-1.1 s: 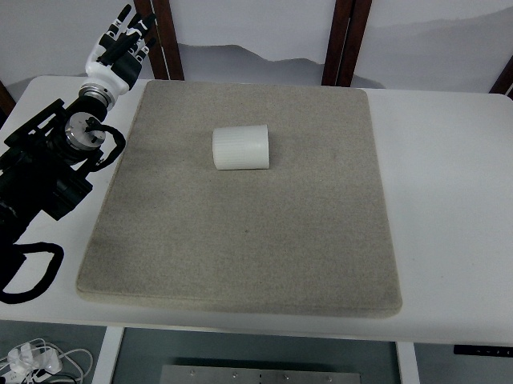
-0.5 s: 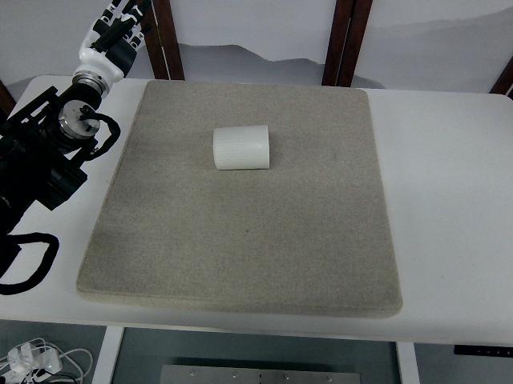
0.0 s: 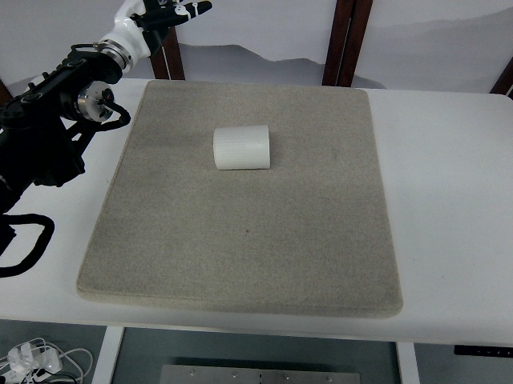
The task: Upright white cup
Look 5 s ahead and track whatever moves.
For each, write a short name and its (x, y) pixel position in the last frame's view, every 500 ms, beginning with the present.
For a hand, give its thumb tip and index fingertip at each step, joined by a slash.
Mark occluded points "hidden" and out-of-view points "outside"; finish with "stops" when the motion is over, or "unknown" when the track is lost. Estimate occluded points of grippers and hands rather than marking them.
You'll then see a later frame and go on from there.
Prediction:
white cup: (241, 147) (241, 147) (241, 147) (241, 147) (241, 147) (240, 149) (243, 144) (255, 108) (248, 100) (224, 94) (202, 99)
black and white robot hand: (210, 5)/(201, 0) (252, 114)/(272, 53) (241, 145)/(272, 94) (245, 161)/(277, 116) (243, 170)/(273, 127) (245, 172)/(273, 134) (248, 167)/(276, 129) (264, 129)/(285, 84) (255, 116)/(269, 65) (229, 107)/(233, 53) (209, 112)/(207, 58)

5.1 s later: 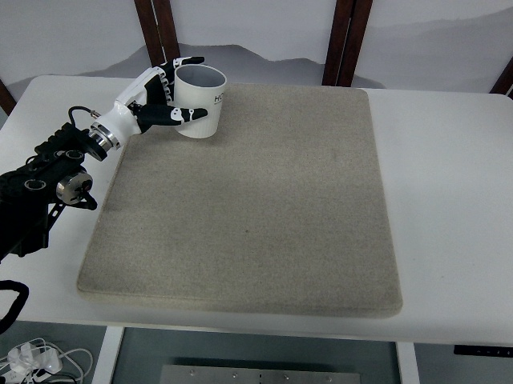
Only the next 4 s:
white cup: (199, 101) (200, 117) (208, 133) (217, 141) (217, 145) stops
black and white robot hand: (206, 113)/(203, 59) (208, 128)/(203, 78) (216, 144)/(212, 94) (232, 146)/(226, 91) (222, 122)/(217, 59) outside outside (128, 25)/(98, 6) (135, 48)/(109, 31)

